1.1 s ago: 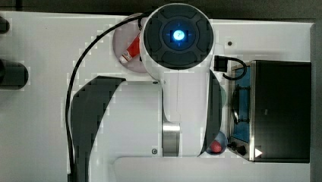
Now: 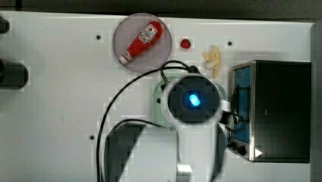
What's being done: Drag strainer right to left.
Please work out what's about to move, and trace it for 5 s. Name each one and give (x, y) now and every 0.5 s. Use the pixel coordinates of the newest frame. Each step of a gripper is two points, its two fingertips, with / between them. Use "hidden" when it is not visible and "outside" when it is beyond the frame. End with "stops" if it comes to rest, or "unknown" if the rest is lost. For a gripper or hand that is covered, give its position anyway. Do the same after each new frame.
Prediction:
green oval strainer: (174, 106) (174, 106) (174, 106) (168, 105) (159, 105) (148, 107) (131, 111) (114, 111) (96, 111) (78, 112) (62, 113)
gripper: (185, 124)/(169, 98) (168, 129)/(162, 106) (164, 119)/(161, 97) (159, 129)/(157, 109) (148, 118)/(146, 97) (133, 120)/(131, 100) (118, 124)/(118, 104) (97, 125)/(97, 104) (82, 120)/(82, 99) (67, 120)/(68, 99) (47, 125)/(48, 104)

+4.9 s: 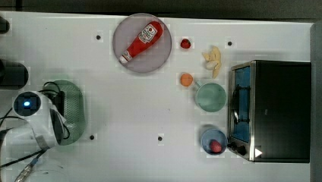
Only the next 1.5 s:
gripper: (50, 124)/(52, 103) (52, 127)/(52, 106) (66, 113)/(57, 89) (172, 93)/(152, 63)

